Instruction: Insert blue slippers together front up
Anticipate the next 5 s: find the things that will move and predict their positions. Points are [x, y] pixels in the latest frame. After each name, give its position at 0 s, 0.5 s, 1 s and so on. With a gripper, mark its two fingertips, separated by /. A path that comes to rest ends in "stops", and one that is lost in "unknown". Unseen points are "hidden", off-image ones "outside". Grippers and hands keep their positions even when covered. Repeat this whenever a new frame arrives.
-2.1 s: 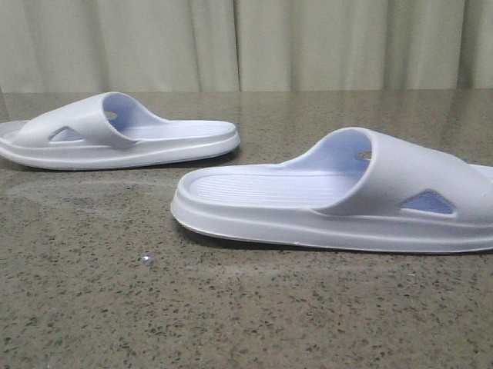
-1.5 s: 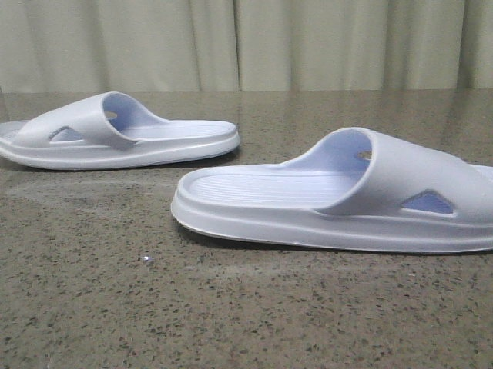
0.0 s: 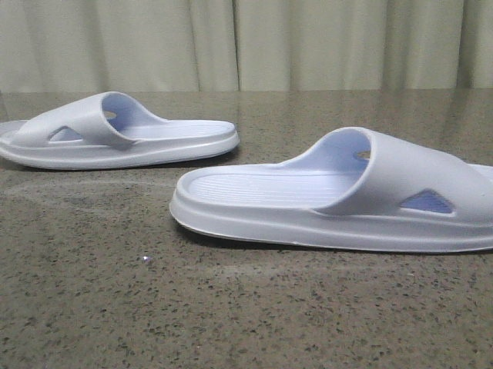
pale blue slipper: [348, 200] [348, 200] [348, 200] [348, 200] [348, 200] [347, 199] [345, 198] [342, 194] [341, 192] [341, 191] [345, 176]
left gripper: outside outside outside outside outside outside outside outside [8, 124]/[1, 158] [24, 120]/[9, 155] [23, 111]/[14, 130]
right gripper: outside outside outside outside [491, 156]/[491, 232] [488, 161]/[491, 226] [482, 170]/[491, 215] [475, 169]/[490, 198] [473, 166]/[488, 194] [473, 165]/[488, 194] [472, 146]/[486, 174]

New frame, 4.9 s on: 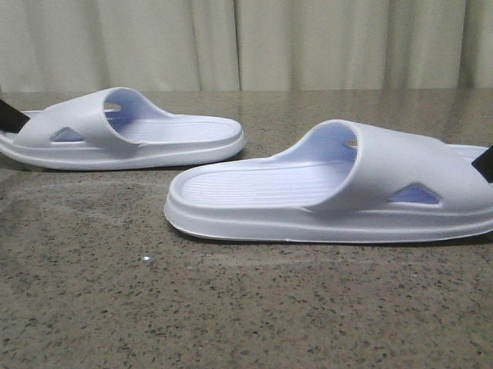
pale blue slipper: [116, 135] [99, 103] [99, 42] [120, 40] [118, 51] [104, 67] [113, 51] [118, 100] [122, 132] [126, 137] [126, 138]
pale blue slipper: [341, 191] [352, 115] [335, 23] [306, 26] [251, 48] [214, 71] [217, 62] [208, 113] [198, 108] [196, 104] [195, 103]
left gripper: [30, 124]/[19, 144] [5, 75]/[0, 92] outside outside [12, 0]/[2, 15] outside outside [34, 36]/[24, 54] [39, 97]/[25, 115] [45, 97]/[25, 118] outside
right gripper: [472, 165]/[488, 193] [470, 79]/[480, 102] [464, 7]/[471, 26] [422, 8]/[431, 24] [353, 47]/[362, 63] [311, 71]/[321, 85] [349, 43]/[356, 63] [403, 0]/[405, 13] [403, 1]/[408, 17] [402, 2]/[409, 13] [413, 15]/[419, 20]

